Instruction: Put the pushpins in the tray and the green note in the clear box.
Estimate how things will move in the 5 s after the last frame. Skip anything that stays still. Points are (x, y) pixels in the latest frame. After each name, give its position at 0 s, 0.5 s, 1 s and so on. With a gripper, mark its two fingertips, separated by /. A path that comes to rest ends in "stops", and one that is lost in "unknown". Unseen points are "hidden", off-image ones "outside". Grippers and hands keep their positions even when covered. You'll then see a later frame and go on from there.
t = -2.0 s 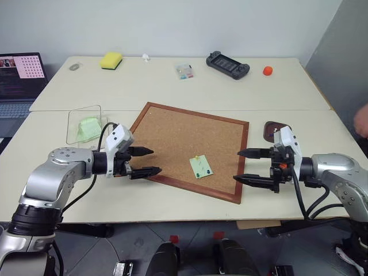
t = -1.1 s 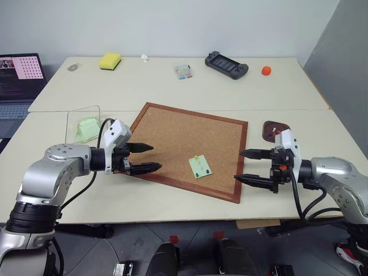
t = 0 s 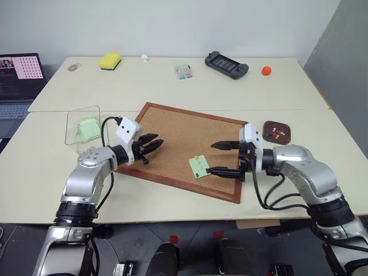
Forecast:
left gripper: (158, 135)/(164, 140) (166, 143)/(168, 145) (168, 145)/(170, 146) stops
right gripper: (210, 146)/(206, 170) (198, 144)/(191, 166) (192, 145)/(185, 163) (189, 150)/(187, 157) (189, 153)/(189, 155) (190, 152)/(187, 159) (191, 155)/(191, 158) (195, 151)/(194, 153) (200, 145)/(199, 147) (263, 121)/(262, 123) (270, 128)/(270, 129)

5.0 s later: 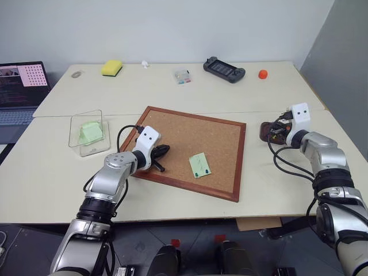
right gripper: (270, 128)/(270, 129) (275, 124)/(268, 132) (255, 133)/(246, 143) (219, 155)/(214, 172) (208, 159)/(204, 174) (202, 162)/(200, 173) (200, 167)/(200, 168) (202, 159)/(202, 160) (227, 132)/(227, 133) (262, 121)/(262, 123) (264, 126)/(263, 127)

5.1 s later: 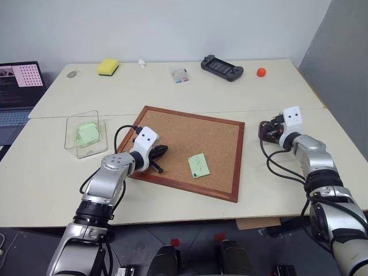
left gripper: (166, 146)/(168, 147) (166, 146)/(168, 147) (167, 146)/(168, 147) (168, 146)/(169, 147) (167, 146)/(168, 147) (166, 146)/(167, 147) (166, 146)/(168, 147) (166, 146)/(170, 148) (167, 145)/(176, 153) stops
right gripper: (264, 126)/(263, 128) (270, 120)/(258, 125) (231, 145)/(224, 167) (200, 161)/(197, 184) (189, 169)/(188, 183) (189, 170)/(188, 175) (187, 167)/(187, 170) (188, 162)/(188, 164) (209, 140)/(209, 142) (249, 120)/(248, 122) (271, 123)/(270, 125)

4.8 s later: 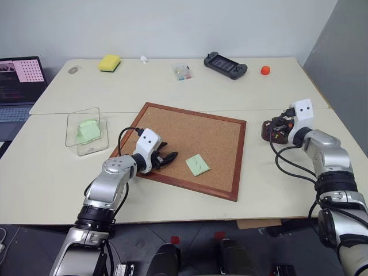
yellow pushpin: hidden hidden hidden hidden (278, 131) (273, 130) (269, 129) (268, 129) (273, 131) (276, 133) (277, 132)
green paper note: (198, 165) (198, 165) (198, 165) (198, 165) (199, 165) (196, 165) (191, 171) (186, 174) (191, 167) (196, 162) (197, 162)
wood-framed cork board: (184, 150) (184, 150) (184, 150) (184, 150) (186, 150) (183, 150) (177, 154) (171, 158) (176, 154) (181, 151) (182, 151)
left gripper: (167, 143)/(178, 153) (167, 143)/(178, 153) (167, 143)/(178, 153) (168, 143)/(178, 153) (169, 143)/(180, 153) (165, 145)/(176, 154) (159, 151)/(170, 161) (154, 155)/(164, 164) (158, 150)/(169, 160) (164, 147)/(175, 155) (165, 146)/(175, 155)
right gripper: (270, 122)/(270, 124) (272, 123)/(272, 125) (274, 124)/(271, 126) (278, 123)/(271, 128) (275, 120)/(260, 130) (228, 148)/(224, 172) (199, 158)/(199, 184) (187, 167)/(189, 181) (188, 169)/(189, 173) (192, 164)/(193, 166) (192, 165)/(192, 172)

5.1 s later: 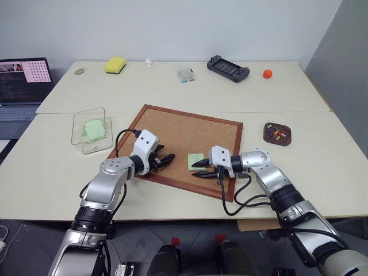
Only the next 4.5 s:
green paper note: (197, 162) (196, 160) (191, 146) (187, 136) (184, 134) (181, 132) (181, 131) (125, 118) (76, 120) (86, 134)
left gripper: (164, 146)/(175, 155) (164, 146)/(175, 155) (169, 132)/(173, 135) (171, 123)/(173, 124) (177, 128)/(179, 129) (182, 132)/(184, 133) (181, 131)/(182, 132) (125, 118)/(127, 120) (75, 119)/(78, 120) (82, 116)/(86, 116)
right gripper: (191, 166)/(191, 174) (194, 165)/(193, 169) (190, 154)/(190, 156) (186, 145)/(186, 148) (182, 144)/(182, 146) (179, 143)/(180, 145) (182, 132)/(181, 153) (185, 116)/(175, 145) (178, 124)/(170, 153) (181, 122)/(173, 151)

